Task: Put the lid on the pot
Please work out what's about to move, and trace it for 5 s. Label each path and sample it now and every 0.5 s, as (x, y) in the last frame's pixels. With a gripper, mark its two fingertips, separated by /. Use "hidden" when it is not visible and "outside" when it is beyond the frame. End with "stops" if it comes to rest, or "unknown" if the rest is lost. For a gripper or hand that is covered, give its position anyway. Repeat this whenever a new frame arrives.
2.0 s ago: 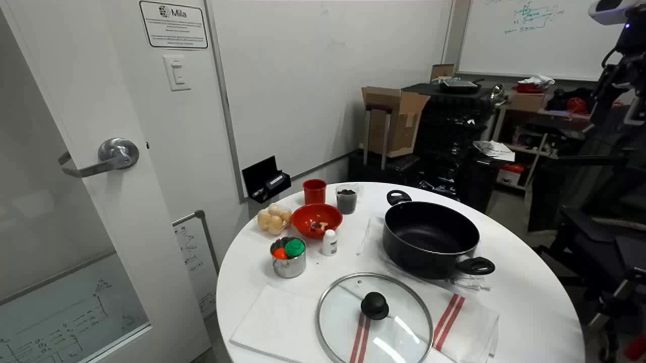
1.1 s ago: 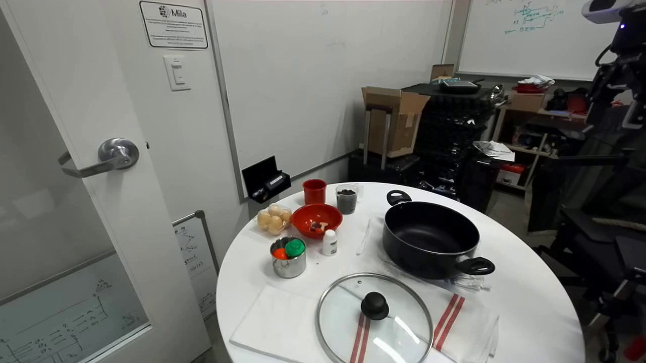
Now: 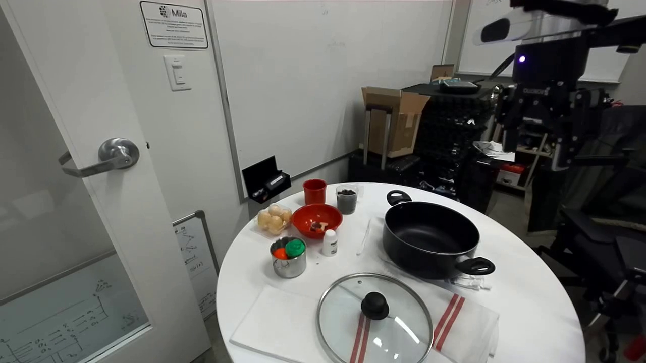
glass lid with black knob: (374, 320) (374, 320) (374, 320) (374, 320) (374, 320) (374, 320) (374, 320) (374, 320) (373, 320) (372, 312) (367, 286)
gripper: (510, 150)/(555, 167) (449, 174)/(485, 196) (408, 211)/(440, 237) (384, 248)/(410, 274) (370, 273)/(392, 301) (370, 284)/(391, 312) (369, 287)/(391, 315) (371, 294)/(388, 316) (371, 295)/(382, 310) (370, 285)/(381, 300) (366, 259)/(378, 274)

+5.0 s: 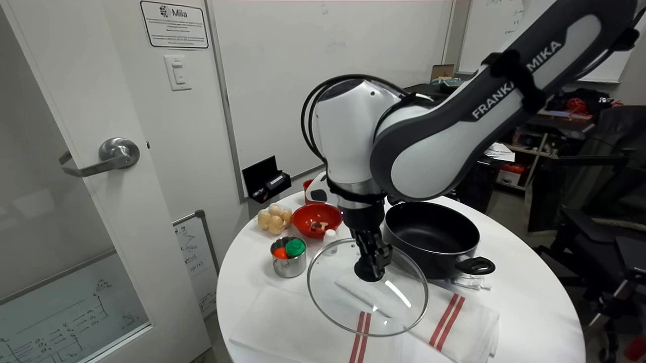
glass lid with black knob: (367, 286) (383, 249) (400, 231) (417, 228) (432, 225) stops
gripper: (366, 259)/(378, 274) (378, 222)/(387, 235) (401, 206)/(406, 216) (424, 212)/(426, 220) (436, 207)/(435, 214) (440, 205)/(437, 211) (444, 207)/(439, 214) (443, 207)/(436, 214) stops

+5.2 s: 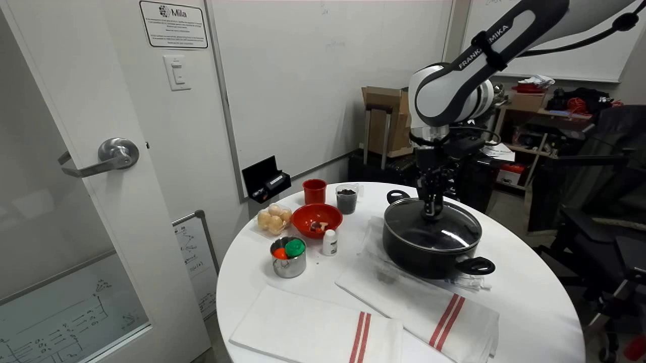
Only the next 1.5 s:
gripper: (440, 210)/(432, 215) (438, 210)/(430, 216) (436, 203)/(422, 212) (435, 200)/(419, 210)

